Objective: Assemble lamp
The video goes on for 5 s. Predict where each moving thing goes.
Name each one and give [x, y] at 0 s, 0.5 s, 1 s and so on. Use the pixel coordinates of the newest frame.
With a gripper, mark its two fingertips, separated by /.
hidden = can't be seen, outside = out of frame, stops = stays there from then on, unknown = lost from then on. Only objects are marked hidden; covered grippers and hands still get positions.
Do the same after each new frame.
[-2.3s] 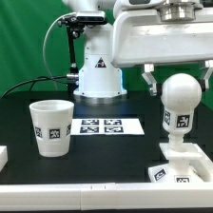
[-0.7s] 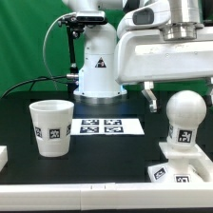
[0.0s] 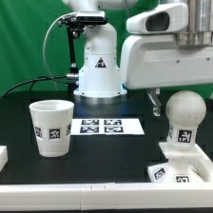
gripper: [164, 115]/[206, 111] [167, 119]/[202, 116] [165, 118]/[203, 119] [170, 116]/[201, 121] [167, 116]/[207, 120] [160, 120]/[205, 116] [168, 123]/[196, 114] [177, 123]/[189, 113] [180, 123]/[186, 114] [169, 122]/[195, 116] [163, 120]/[200, 117]

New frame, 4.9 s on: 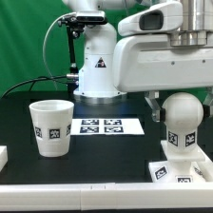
gripper: [164, 120]/[200, 117] [160, 119]/[201, 119] [170, 119]/[198, 124] [170, 119]/[200, 125] [165, 116]/[211, 116] [167, 120]/[206, 114] [174, 122]/[199, 114] [182, 126]/[190, 115] [177, 123]/[198, 118] [169, 121]/[205, 120] [165, 119]/[204, 123]

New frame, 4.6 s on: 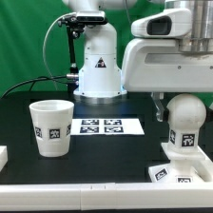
gripper: [168, 121]/[205, 120] [166, 118]/[204, 123] [173, 115]/[197, 124] [172, 116]/[195, 126] [165, 116]/[206, 122] [160, 118]/[206, 118] [159, 119]/[197, 113] [176, 121]/[186, 112] [178, 123]/[175, 113] [188, 123]/[177, 115] [180, 123]/[183, 116]

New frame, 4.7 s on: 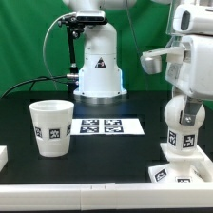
white lamp bulb: [184, 125] [181, 123] [179, 120] [178, 119] [162, 119] stops
white lamp base: [179, 170] [174, 167] [169, 165] [168, 164] [160, 164] stops
gripper: [187, 123]/[177, 115] [176, 121]/[188, 116] [166, 116]/[194, 114] [163, 115]/[194, 115] [159, 116]/[197, 116] [153, 89]/[194, 90] [143, 80]/[187, 80] [91, 69]/[136, 66] [84, 71]/[128, 69] [67, 74]/[108, 72] [59, 82]/[98, 81]

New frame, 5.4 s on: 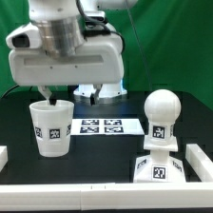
white cup-shaped lamp shade: [52, 127] [52, 127] [55, 129] [54, 130] [56, 124] [58, 112] [59, 99] [59, 95] [60, 95] [59, 93] [58, 91]
gripper: [55, 106]/[90, 105] [55, 115]/[90, 115] [70, 115]/[76, 115] [71, 115]/[74, 115] [70, 106]/[73, 106] [76, 99]/[78, 99] [72, 83]/[74, 83] [72, 88]/[74, 88] [72, 88]/[74, 88] [62, 81]/[64, 81] [66, 80]/[68, 80]

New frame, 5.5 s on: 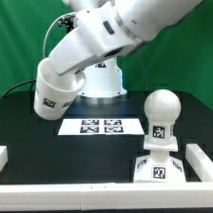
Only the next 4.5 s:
white cup-shaped lamp shade: [57, 88] [67, 95] [80, 107] [84, 111] [66, 112] [62, 111] [62, 118] [61, 124] [62, 130] [66, 135]
gripper: [73, 70]/[75, 70] [82, 76]/[82, 76] [80, 85]/[79, 85] [78, 91]/[77, 91] [64, 90]/[63, 89] [65, 93]/[63, 93] [63, 104]/[61, 104] [60, 103]/[59, 102] [64, 112]/[62, 111] [70, 120]/[69, 120]

